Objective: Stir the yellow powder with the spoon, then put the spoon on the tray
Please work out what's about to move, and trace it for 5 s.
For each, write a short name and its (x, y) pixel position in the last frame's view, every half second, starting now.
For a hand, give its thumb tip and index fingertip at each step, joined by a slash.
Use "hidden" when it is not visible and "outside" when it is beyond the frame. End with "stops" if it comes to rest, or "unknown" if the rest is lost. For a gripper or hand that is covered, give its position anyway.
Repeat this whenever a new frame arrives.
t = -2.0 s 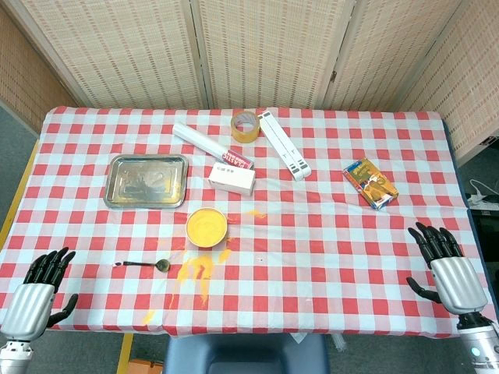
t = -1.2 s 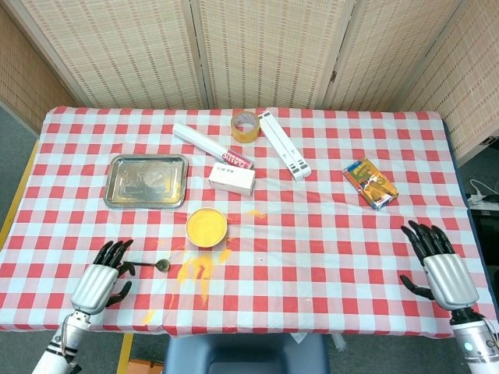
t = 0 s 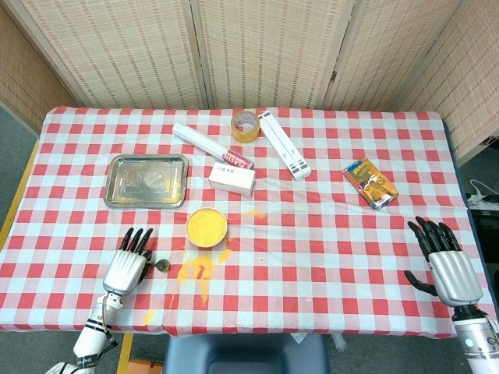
dark metal spoon: (149, 265) (150, 265) (149, 264) (142, 257) (158, 234) (179, 225) (185, 226) (188, 228) stops
left robot hand: (147, 266)/(150, 259) (149, 267)/(151, 259) (147, 265)/(149, 258) (138, 258)/(140, 252) (153, 236)/(155, 230) (175, 227)/(177, 221) (186, 228)/(189, 221) (188, 230)/(191, 222) (174, 228)/(177, 222) (163, 226)/(166, 221) (168, 227)/(170, 221)

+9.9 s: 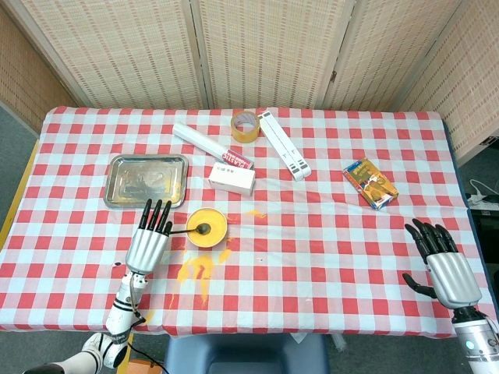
dark metal spoon: (189, 231) (189, 231) (189, 237) (189, 238) (189, 233) (191, 231) (190, 230) (189, 229) (191, 222) (196, 217) (194, 229)
left robot hand: (168, 235)/(171, 225) (169, 235)/(172, 226) (169, 238)/(172, 230) (168, 238)/(171, 229) (168, 232)/(171, 223) (168, 230)/(171, 220) (168, 228)/(172, 218) (170, 228)/(173, 218) (171, 220)/(174, 210) (174, 215)/(177, 206) (173, 226)/(176, 217)
right robot hand: (403, 275)/(405, 225) (403, 275)/(405, 225) (403, 275)/(405, 225) (403, 275)/(405, 225) (403, 275)/(405, 225) (403, 273)/(404, 224) (403, 273)/(406, 223) (404, 271)/(408, 221) stops

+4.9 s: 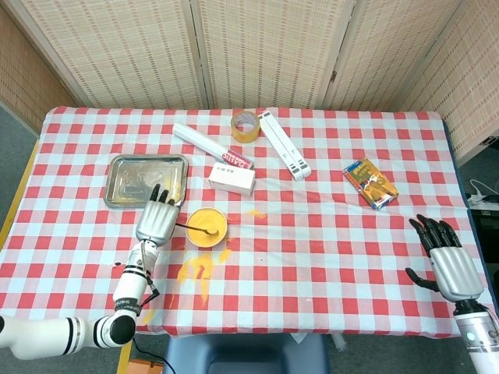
dark metal spoon: (196, 229) (186, 229) (186, 218) (187, 216) (189, 227) (184, 223) (178, 218) (179, 221) (184, 222) (188, 228) (191, 232)
left robot hand: (175, 226)/(178, 217) (165, 227)/(168, 217) (163, 217)/(167, 207) (164, 215)/(168, 206) (166, 225)/(170, 215) (161, 221)/(165, 212) (156, 218)/(160, 209) (158, 221)/(162, 211) (167, 221)/(170, 211) (172, 227)/(176, 217) (175, 230)/(179, 220)

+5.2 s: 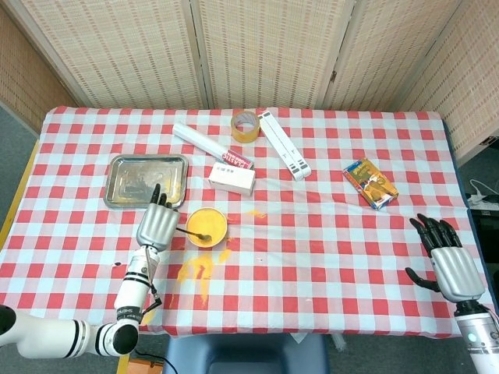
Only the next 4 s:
dark metal spoon: (191, 233) (190, 232) (188, 222) (187, 226) (186, 227) (186, 209) (164, 181) (139, 178) (143, 193)
left robot hand: (175, 230)/(179, 221) (174, 230)/(178, 221) (171, 221)/(174, 211) (169, 225)/(172, 216) (166, 226)/(169, 216) (162, 209)/(166, 199) (140, 182)/(144, 172) (118, 178)/(121, 166) (126, 186)/(129, 157)

